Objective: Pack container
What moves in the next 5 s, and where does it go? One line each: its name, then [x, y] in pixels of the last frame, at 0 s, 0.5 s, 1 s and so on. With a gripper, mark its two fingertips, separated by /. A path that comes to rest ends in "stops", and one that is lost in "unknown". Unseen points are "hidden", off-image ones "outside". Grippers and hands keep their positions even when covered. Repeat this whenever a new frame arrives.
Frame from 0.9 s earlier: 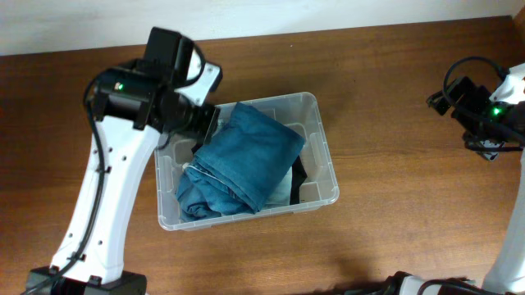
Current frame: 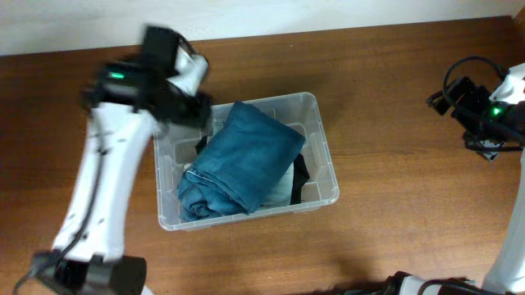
robot's left gripper: [182, 105]/[208, 110] [86, 73]/[148, 69] [86, 73]/[148, 69] [85, 73]/[147, 68] [85, 73]/[147, 68] [85, 73]/[147, 68] [85, 73]/[147, 68] [83, 61]/[147, 63] [92, 166]/[150, 169] [137, 200]/[183, 207] [143, 202]/[188, 209]
robot's right gripper: [428, 99]/[457, 132] [428, 99]/[457, 132] [432, 100]/[463, 132] [389, 132]/[440, 119] [359, 199]/[401, 183] [348, 202]/[386, 185] stops

